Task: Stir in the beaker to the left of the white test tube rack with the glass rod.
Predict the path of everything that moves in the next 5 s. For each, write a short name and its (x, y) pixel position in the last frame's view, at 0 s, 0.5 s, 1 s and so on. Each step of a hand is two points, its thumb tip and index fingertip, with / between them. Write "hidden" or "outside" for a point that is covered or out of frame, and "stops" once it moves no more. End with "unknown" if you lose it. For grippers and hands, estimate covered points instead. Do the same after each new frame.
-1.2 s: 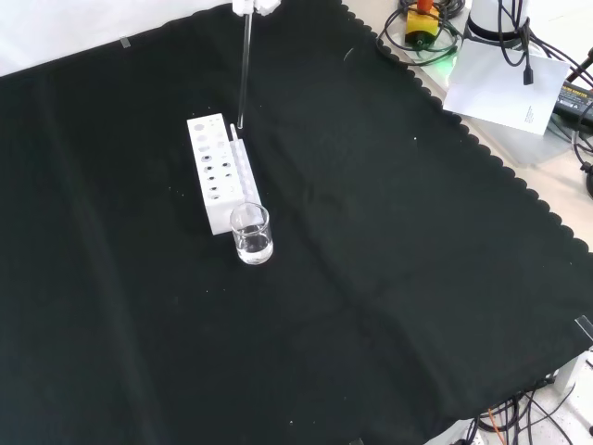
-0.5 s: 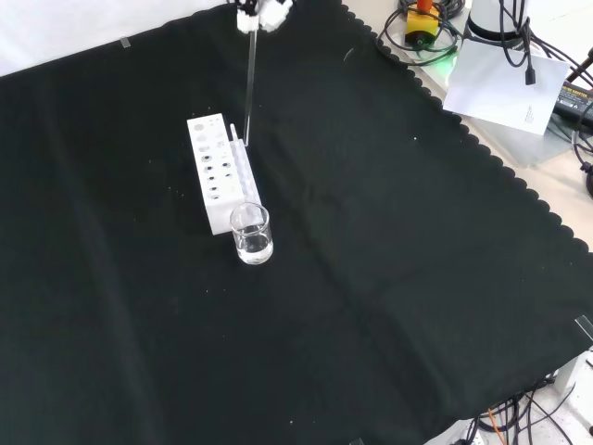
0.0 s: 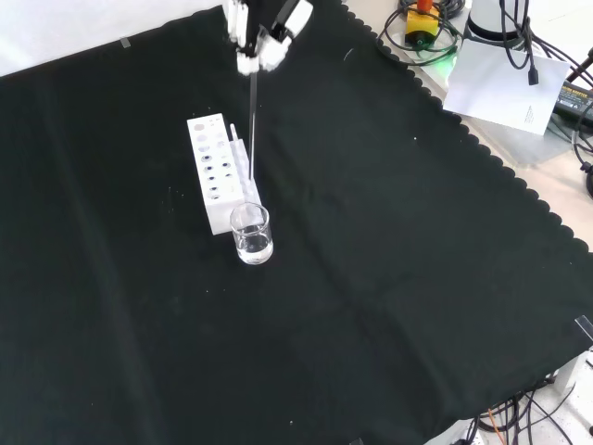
glass stirring rod: (253, 108) (252, 133) (244, 161) (240, 183) (242, 194) (245, 194) (233, 189) (236, 179) (252, 184) (245, 196) (247, 198)
five-fingered robot hand: (265, 64)/(248, 69) (263, 89)/(246, 95) (251, 122)/(236, 129) (245, 147)/(231, 156) (245, 159)/(231, 168) (249, 161)/(235, 171) (236, 153)/(221, 162) (239, 141)/(225, 150) (257, 146)/(242, 155) (251, 162)/(236, 171) (253, 165)/(238, 174)

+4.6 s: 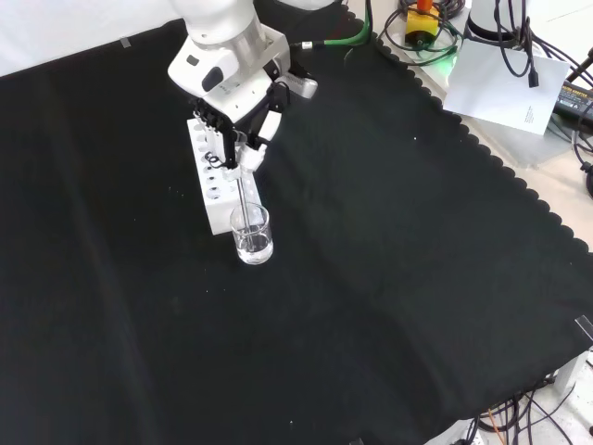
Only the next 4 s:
glass stirring rod: (243, 198) (248, 198) (254, 197) (248, 197) (235, 191) (242, 186) (248, 194) (244, 190) (243, 183)
five-fingered robot hand: (248, 165)/(233, 174) (254, 165)/(240, 174) (260, 164)/(246, 174) (254, 164)/(239, 173) (239, 157)/(224, 166) (246, 150)/(231, 159) (253, 161)/(239, 170) (250, 155)/(235, 164) (248, 146)/(233, 155)

